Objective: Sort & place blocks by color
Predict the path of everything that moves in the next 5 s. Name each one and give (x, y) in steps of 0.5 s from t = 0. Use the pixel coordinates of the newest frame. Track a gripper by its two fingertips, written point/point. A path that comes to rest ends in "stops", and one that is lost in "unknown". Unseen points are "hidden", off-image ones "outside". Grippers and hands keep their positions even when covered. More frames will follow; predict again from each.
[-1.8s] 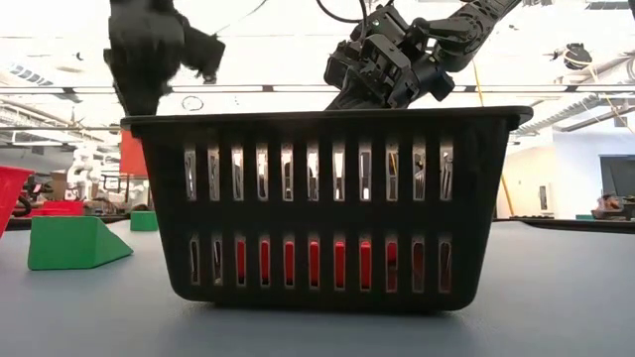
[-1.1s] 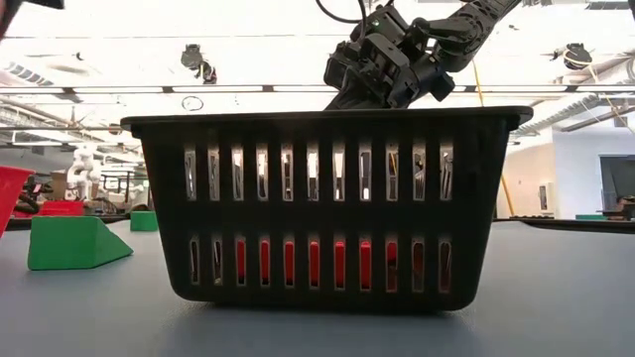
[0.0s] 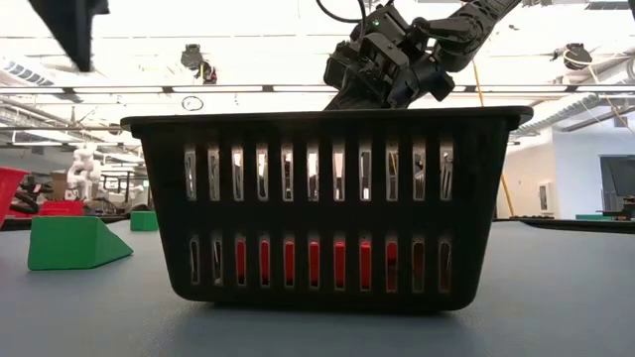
robot's left gripper: (89, 74)/(81, 64) (182, 126)/(187, 128) (229, 173)/(240, 171) (235, 203)/(256, 200) (243, 227)/(260, 227) (247, 227)/(252, 227) (256, 170)/(258, 169) (142, 68)/(142, 64) outside outside outside
robot's right gripper: (317, 126)/(314, 145) (343, 81)/(336, 101) (404, 19)/(393, 37) (419, 10)/(411, 25) (418, 12)/(410, 27) (418, 12)/(410, 27) (418, 11)/(410, 27) (418, 16)/(410, 32) stops

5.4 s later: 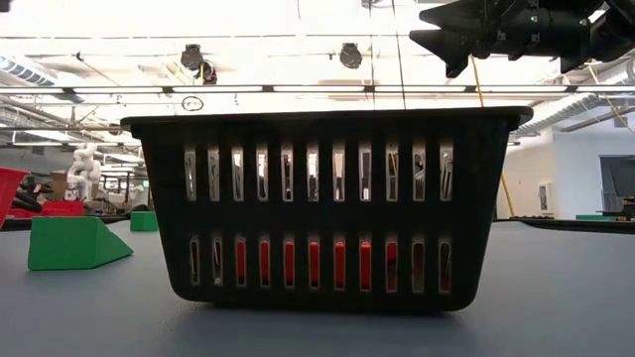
small green block: (145, 221) (145, 221) (145, 221) (145, 221) (145, 221) (145, 221) (146, 220) (188, 180) (290, 87) (345, 23) (371, 10)
robot's left gripper: outside (40, 131)/(45, 122) (129, 155)/(146, 155) (135, 185)/(155, 184) (137, 204)/(157, 205) (140, 216)/(159, 217) (139, 227)/(148, 230) (165, 208)/(174, 208) (290, 114)/(297, 104) (352, 26)/(358, 5) (378, 26)/outside
robot's right gripper: (418, 16)/(410, 33) (418, 17)/(410, 34) (418, 17)/(410, 34) (418, 18)/(410, 34) (418, 18)/(410, 35) (418, 19)/(410, 35) (418, 18)/(410, 35) (418, 19)/(410, 34) (419, 24)/(413, 39) (403, 7)/(396, 7) (383, 5)/(382, 2)

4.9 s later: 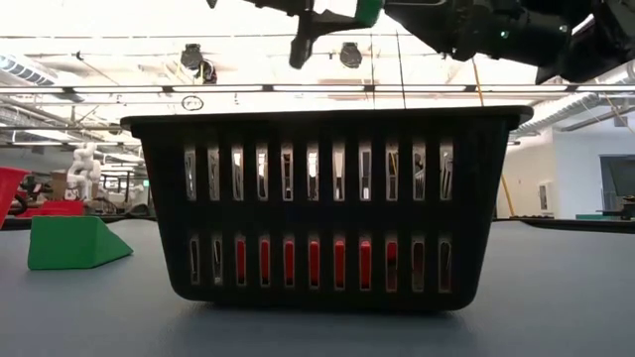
small green block: (368, 9) (383, 14) (384, 14) (398, 34) (425, 82) hidden hidden hidden hidden hidden hidden
robot's left gripper: (373, 23)/outside (390, 28)/(396, 3) (390, 27)/(396, 3) (316, 72)/(328, 44) (325, 44)/(331, 28) (327, 9)/outside (336, 40)/(338, 19) (324, 51)/(320, 31) (300, 118)/(305, 107) (310, 110)/(316, 101) (319, 82)/(323, 72)
robot's right gripper: (385, 9)/(384, 6) (367, 12)/(369, 5) (366, 18)/(367, 15) (376, 32)/(376, 30) (429, 72)/(423, 79) outside outside outside (554, 40)/(500, 85) (408, 121)/(407, 134) (369, 176)/(375, 178)

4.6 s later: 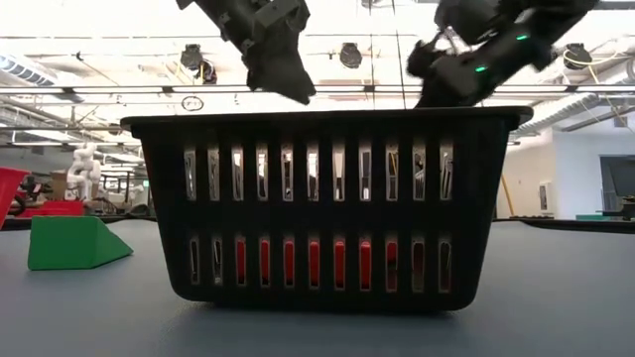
red block: hidden hidden hidden hidden hidden (393, 120) (377, 79) (384, 74) (390, 69) (398, 124) (406, 178)
robot's left gripper: (311, 102)/(316, 93) (317, 92)/(320, 83) (307, 103)/(309, 94) (310, 99)/(312, 89) (319, 90)/(319, 78) (332, 70)/(329, 51) (333, 52)/(333, 28) (312, 12)/outside (303, 10)/outside (313, 56)/(321, 33) (292, 105)/(301, 98)
robot's right gripper: (396, 136)/(397, 146) (368, 184)/(375, 186) (360, 216)/(369, 215) (362, 222)/(364, 221) (367, 172)/(368, 174) (394, 113)/(390, 120) (379, 72)/(371, 86) (403, 45)/(383, 67) (400, 56)/(378, 79) (381, 51)/(342, 99) (357, 97)/(332, 125)

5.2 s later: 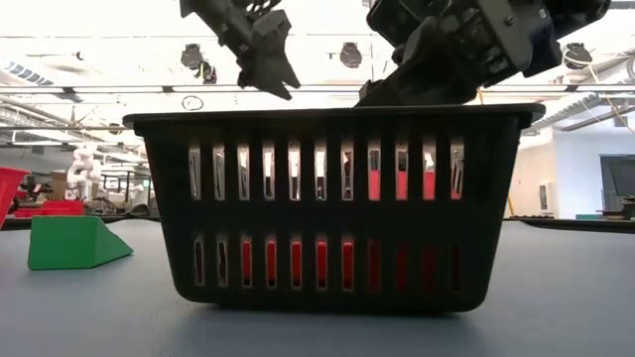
red block: (409, 200) (409, 201) (409, 202) (409, 202) (409, 202) (409, 202) (409, 203) (411, 204) (416, 205) (418, 218) (410, 213)
black slotted basket: (333, 205) (333, 205) (333, 205) (333, 205) (333, 205) (333, 205) (335, 205) (342, 206) (353, 212) (357, 211) (336, 205)
robot's left gripper: (292, 100)/(300, 89) (291, 158)/(300, 148) (299, 198)/(306, 193) (299, 204)/(300, 207) (302, 198)/(297, 206) (310, 202)/(305, 207) (304, 216)/(299, 220) (309, 218)/(306, 222) (306, 225)/(302, 229) stops
robot's right gripper: (354, 118)/(333, 140) (333, 105)/(324, 121) (382, 113)/(369, 128) (417, 89)/(400, 111) (420, 94)/(403, 117) stops

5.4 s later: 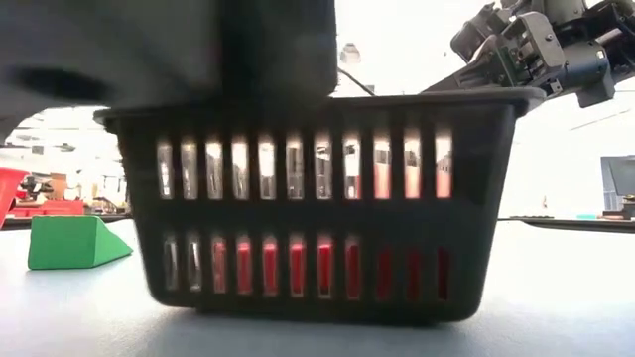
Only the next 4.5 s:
long red block: hidden hidden hidden hidden hidden (333, 106) (333, 108) (331, 144) (327, 196) hidden
robot's left gripper: (301, 228)/(299, 229) (303, 215)/(304, 216) (318, 219)/(335, 219) (321, 225)/(329, 227) (316, 195)/(322, 197) (328, 126)/(331, 121) (341, 108)/(346, 96) (333, 147)/(339, 127) (347, 166)/(362, 128) (400, 84)/(422, 32)
robot's right gripper: (420, 98)/(404, 121) (422, 101)/(405, 124) (423, 103)/(406, 126) (423, 105)/(407, 127) (423, 104)/(407, 128) (430, 104)/(411, 128) (452, 94)/(423, 122) (453, 93)/(424, 123) (456, 103)/(426, 130) (466, 134)/(434, 151)

